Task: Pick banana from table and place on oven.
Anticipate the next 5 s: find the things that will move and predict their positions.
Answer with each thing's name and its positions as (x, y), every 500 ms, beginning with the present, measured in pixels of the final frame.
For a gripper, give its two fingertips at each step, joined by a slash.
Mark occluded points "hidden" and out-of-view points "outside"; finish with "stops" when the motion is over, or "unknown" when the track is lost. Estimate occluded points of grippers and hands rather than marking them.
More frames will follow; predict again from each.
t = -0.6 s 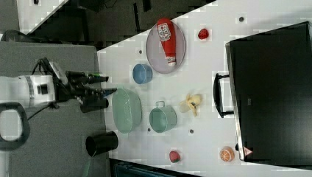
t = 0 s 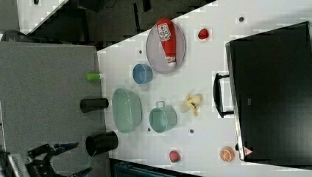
peeled yellow toy banana: (192, 103) (192, 103) (192, 103) (193, 103) (193, 103) (194, 102) (188, 99) (167, 100) (142, 105) (147, 107) (206, 105)
black two-finger robot gripper: (78, 145)/(92, 169) (120, 127)/(132, 148) (159, 111)/(169, 129) (170, 107)/(179, 122) (180, 103)/(189, 114) (189, 99)/(196, 107) (184, 99)/(188, 102) (162, 100)/(167, 103) (135, 104)/(142, 109) (139, 106)/(147, 111) (197, 104)/(207, 108)

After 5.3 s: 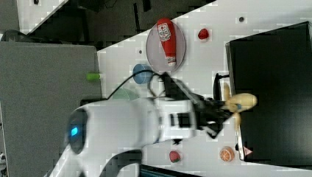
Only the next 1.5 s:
black two-finger robot gripper: (230, 103)/(240, 107) (230, 99)/(248, 111) (212, 95)/(235, 110) (181, 91)/(205, 107)

